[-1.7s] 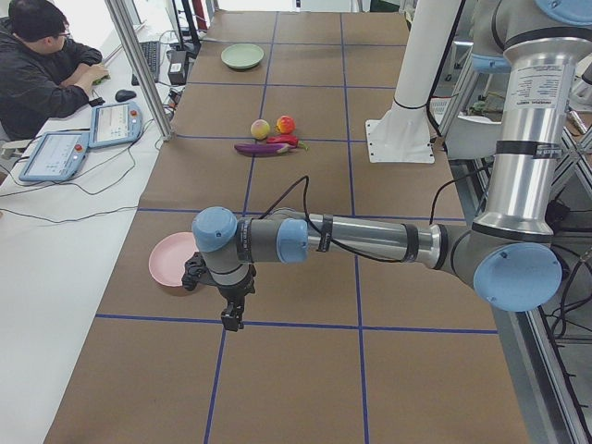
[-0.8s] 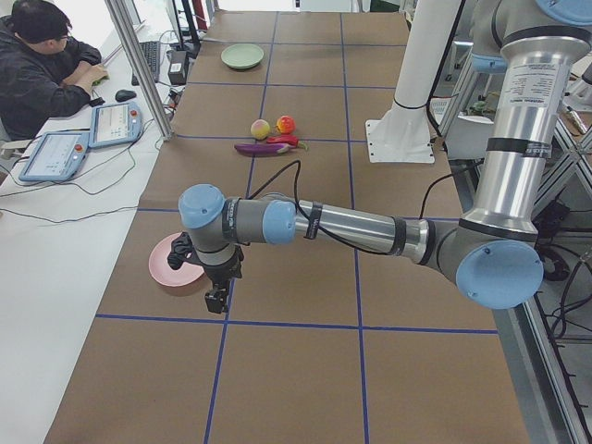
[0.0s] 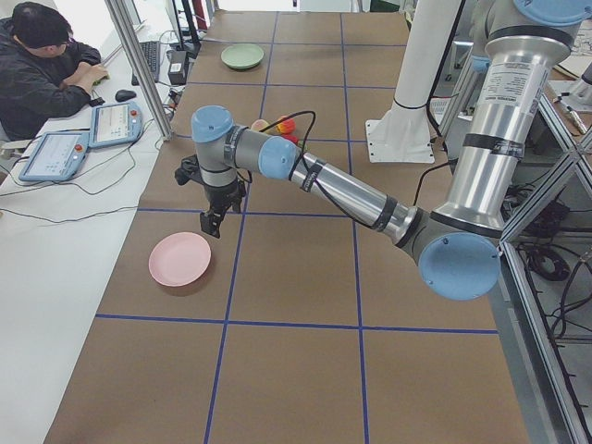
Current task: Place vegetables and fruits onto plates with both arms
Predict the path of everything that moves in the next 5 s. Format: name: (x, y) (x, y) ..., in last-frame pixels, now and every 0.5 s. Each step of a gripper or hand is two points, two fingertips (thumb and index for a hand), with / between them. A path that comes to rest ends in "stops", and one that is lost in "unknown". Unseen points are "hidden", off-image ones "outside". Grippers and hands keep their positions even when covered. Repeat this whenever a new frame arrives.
purple eggplant: hidden hidden hidden (263, 149) (263, 149) (263, 149) (263, 149) (257, 148) (249, 147) (228, 156) (203, 176)
hand on the right: (81, 67)/(67, 83) (81, 67)/(66, 83) (81, 67)/(66, 83) (80, 67)/(65, 83) (80, 67)/(65, 84) (80, 67)/(65, 84) (80, 67)/(65, 84) (80, 67)/(65, 84) (80, 67)/(65, 84) (74, 59)/(62, 62) (68, 57)/(57, 53)
robot's left gripper: (217, 236)/(236, 213) (227, 195)/(243, 174) (248, 158)/(255, 139) (251, 147)/(254, 130) (249, 153)/(251, 137) (251, 156)/(253, 141) (255, 158)/(257, 145) (260, 157)/(261, 148) (248, 155)/(249, 148) (225, 162)/(226, 155) (199, 180)/(201, 174)
robot's right gripper: (296, 10)/(297, 3) (291, 9)/(292, 3) (289, 11)/(290, 4) (284, 10)/(285, 4) (277, 7)/(279, 3) (273, 10)/(275, 6) (272, 16)/(274, 13) (274, 21)/(276, 18) (275, 30)/(276, 26) (275, 47)/(275, 42) (272, 74)/(273, 65)

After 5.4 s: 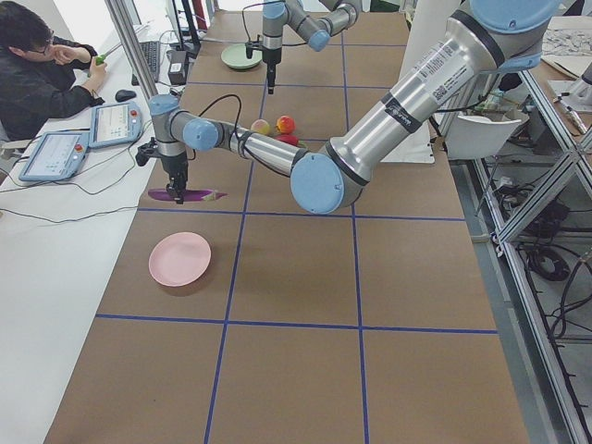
purple eggplant: (184, 195) (176, 226) (171, 249) (171, 255) (172, 257) (173, 260) (168, 268) stops
red-orange round fruit: (286, 125) (286, 125) (286, 125) (286, 125) (286, 125) (286, 125) (280, 112) (268, 80) (259, 60) (252, 49) (245, 38)
hand on the right: (65, 58)/(53, 53) (64, 58)/(52, 53) (64, 58)/(51, 53) (64, 58)/(51, 52) (63, 58)/(51, 51) (63, 57)/(51, 50) (63, 57)/(51, 50) (63, 57)/(51, 50) (68, 59)/(57, 56) (76, 62)/(68, 64) (85, 65)/(78, 73)
robot's left gripper: (181, 203)/(185, 196) (167, 240)/(171, 234) (164, 259)/(169, 253) (164, 262)/(169, 257) (159, 263)/(171, 251) (158, 260)/(170, 247) (167, 234)/(179, 218) (206, 181)/(212, 164) (244, 149)/(246, 132) (271, 135)/(272, 120) (280, 140)/(281, 125)
robot's right gripper: (271, 95)/(271, 84) (272, 114)/(272, 103) (275, 121)/(274, 109) (279, 126)/(278, 114) (283, 132)/(282, 119) (286, 133)/(285, 121) (279, 118)/(280, 108) (267, 88)/(269, 78) (258, 60)/(258, 50) (253, 43)/(250, 33) (247, 44)/(244, 35)

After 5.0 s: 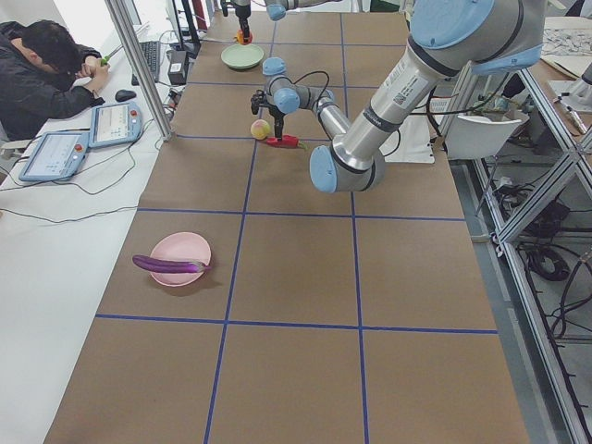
red chili pepper: (285, 141) (282, 139) (278, 137) (275, 135) (262, 132) (227, 148) (199, 168) (189, 196) (178, 224) (171, 245) (174, 248)
red-orange round fruit: (244, 37) (247, 40) (249, 43) (252, 45) hidden hidden (254, 53) stops
hand on the right: (85, 66)/(79, 74) (85, 66)/(79, 74) (85, 66)/(79, 74) (85, 66)/(79, 74) (85, 66)/(79, 74) (91, 69)/(89, 83) (95, 71)/(97, 89) (95, 71)/(97, 89) (95, 71)/(97, 89) (95, 70)/(98, 87) (95, 68)/(101, 82)
robot's left gripper: (280, 141)/(281, 126) (284, 146)/(286, 133) (286, 143)/(286, 138) (277, 139)/(277, 133) (263, 136)/(263, 131) (230, 145)/(232, 141) (196, 174)/(199, 169) (179, 210)/(183, 205) (170, 241)/(174, 236) (170, 248)/(178, 240) (165, 246)/(179, 234)
robot's right gripper: (247, 44)/(244, 35) (250, 42)/(247, 33) (252, 46)/(249, 37) (254, 51)/(250, 42) (256, 56)/(252, 46) (253, 55)/(249, 46) (252, 59)/(251, 51) (259, 72)/(258, 63) (265, 88)/(266, 80) (272, 100)/(273, 90) (276, 114)/(276, 103)

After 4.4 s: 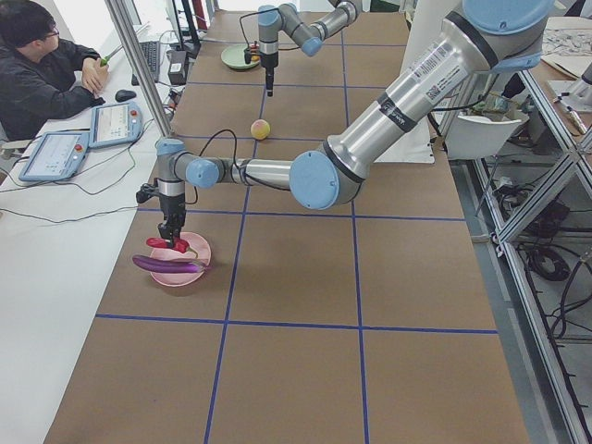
red chili pepper: (170, 244) (173, 247) (176, 250) stops
yellow peach: (260, 130) (260, 130) (260, 130) (260, 130) (260, 130) (260, 130) (254, 119) (247, 104) (235, 78) (231, 63) (231, 57)
hand on the left: (99, 61)/(108, 67) (95, 65)/(104, 71) (92, 69)/(100, 76) (88, 73)/(96, 81) stops
hand on the right: (95, 71)/(97, 89) (95, 68)/(100, 83) (95, 66)/(103, 78) (95, 63)/(105, 72) stops
robot's left gripper: (171, 247)/(176, 242) (166, 246)/(180, 234) (163, 244)/(177, 232) (162, 243)/(176, 231) (162, 243)/(176, 231) (163, 243)/(177, 231) (163, 234)/(178, 222) (186, 220)/(200, 204) (209, 215)/(222, 196) (210, 224)/(222, 205) (209, 227)/(221, 208)
robot's right gripper: (270, 97)/(270, 87) (276, 109)/(276, 98) (271, 125)/(271, 113) (264, 131)/(265, 118) (261, 134)/(261, 121) (260, 135)/(260, 122) (256, 132)/(256, 121) (246, 110)/(247, 100) (235, 84)/(235, 75) (227, 61)/(226, 51) (224, 55)/(224, 45)

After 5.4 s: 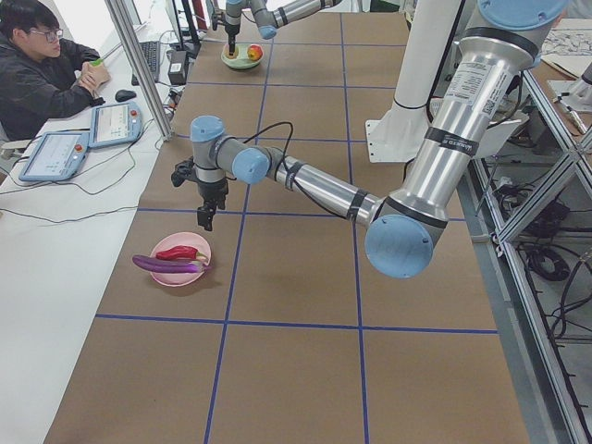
green-handled stick: (111, 54) (111, 54) (111, 54) (111, 54) (111, 54) (111, 54) (112, 55) (113, 56) (104, 44) (98, 37) (94, 35)
robot's left gripper: (209, 230)/(221, 210) (209, 231)/(221, 212) (208, 234)/(221, 214) (199, 246)/(216, 226) (199, 272)/(219, 250) (206, 305)/(225, 277) (227, 325)/(245, 293) (243, 320)/(256, 288) (247, 323)/(260, 291) (250, 325)/(262, 293) (251, 328)/(263, 295)
robot's right gripper: (232, 57)/(232, 46) (235, 58)/(235, 47) (238, 47)/(237, 36) (260, 28)/(258, 20) (283, 20)/(281, 13) (291, 14)/(289, 9) (295, 14)/(293, 7) (297, 15)/(296, 8) (301, 14)/(300, 7) (303, 7)/(303, 1) (304, 7)/(304, 0)

